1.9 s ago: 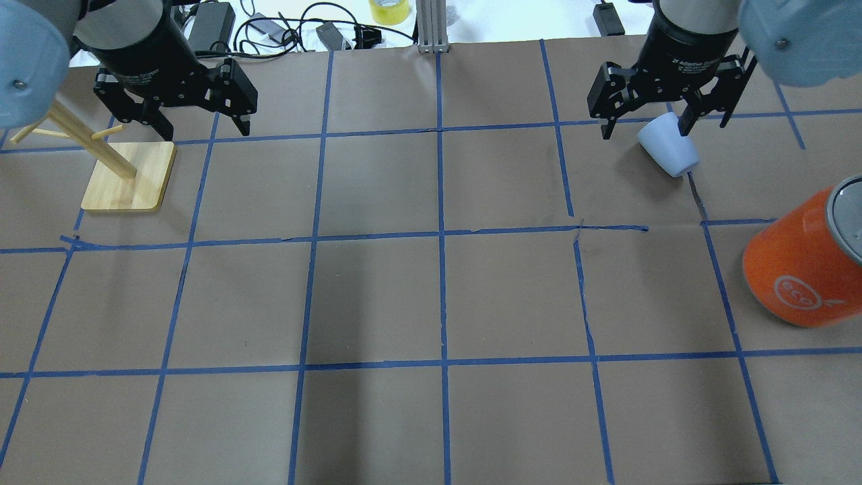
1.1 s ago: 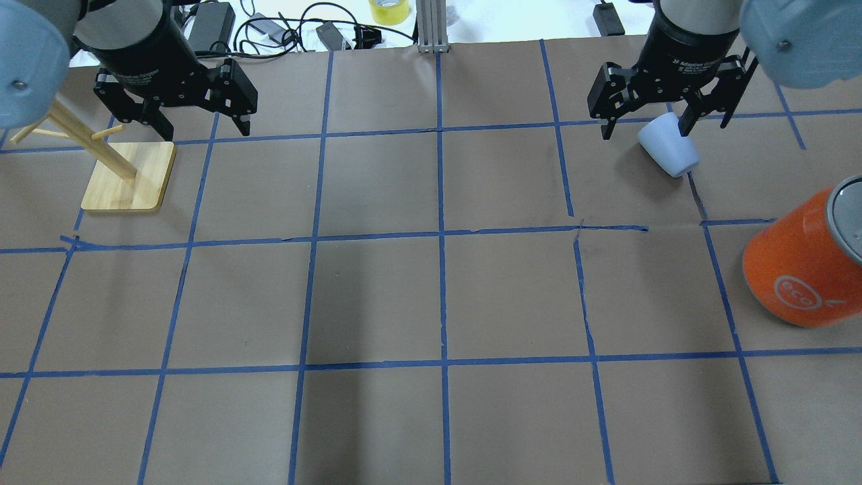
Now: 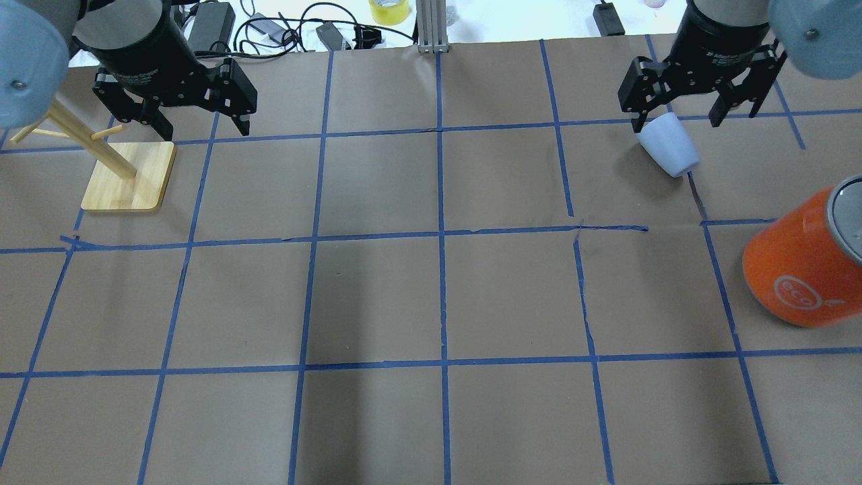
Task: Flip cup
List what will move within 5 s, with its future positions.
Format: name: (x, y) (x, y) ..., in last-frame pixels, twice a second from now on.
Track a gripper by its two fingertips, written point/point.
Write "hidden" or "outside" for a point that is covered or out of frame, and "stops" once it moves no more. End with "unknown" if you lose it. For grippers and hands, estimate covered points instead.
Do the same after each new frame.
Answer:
light blue cup: (669, 144) (669, 144) (669, 144) (669, 144) (669, 144) (669, 144) (669, 144) (665, 144) (648, 122) (561, 120) (456, 144)
robot's right gripper: (637, 127)/(708, 122) (684, 105)/(749, 92) (666, 113)/(722, 100) (653, 132)/(703, 120) (657, 143)/(705, 132) (658, 148)/(704, 137) (652, 153)/(697, 142) (643, 158)/(681, 150) (641, 137)/(676, 125) (545, 143)/(569, 117) (450, 168)/(463, 135)

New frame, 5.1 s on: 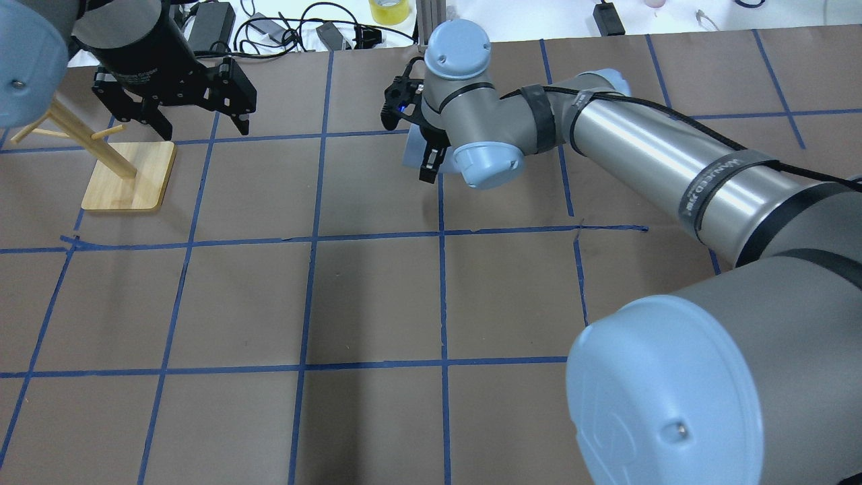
light blue cup: (432, 150) (399, 179) (388, 199) (386, 207) stops
robot's left gripper: (172, 135)/(243, 129) (173, 135)/(243, 129) (173, 135)/(243, 129) (173, 135)/(243, 129) (173, 135)/(244, 129) (174, 135)/(244, 128) (183, 138)/(249, 128) (249, 170)/(302, 160) (306, 193)/(345, 178) (332, 193)/(362, 175) (348, 193)/(372, 176)
robot's right gripper: (432, 175)/(443, 142) (394, 207)/(397, 172) (387, 221)/(387, 187) (390, 229)/(391, 196) (387, 227)/(388, 185) (397, 209)/(412, 166) (501, 176)/(536, 141) (605, 160)/(658, 140) (622, 153)/(690, 151) (633, 154)/(706, 155) (633, 153)/(706, 153)

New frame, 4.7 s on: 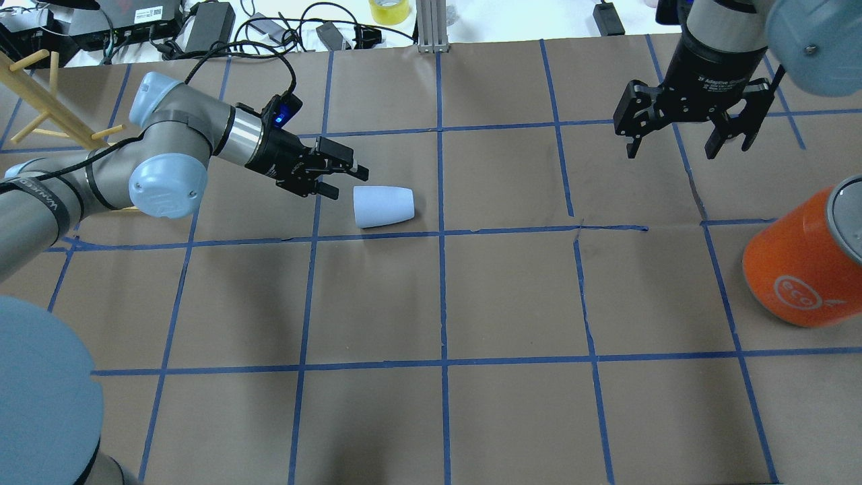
light blue cup: (382, 206) (382, 206) (382, 206) (384, 206) (389, 204) (386, 198) (340, 188) (280, 175) (246, 166) stops
robot's left gripper: (339, 193)/(367, 175) (350, 196)/(374, 179) (359, 205)/(381, 185) (371, 199)/(386, 179) (379, 194)/(386, 185) (381, 187)/(382, 186) (357, 176)/(358, 174) (285, 163)/(287, 162) (257, 156)/(259, 156) (254, 159)/(259, 159) (232, 155)/(261, 152)

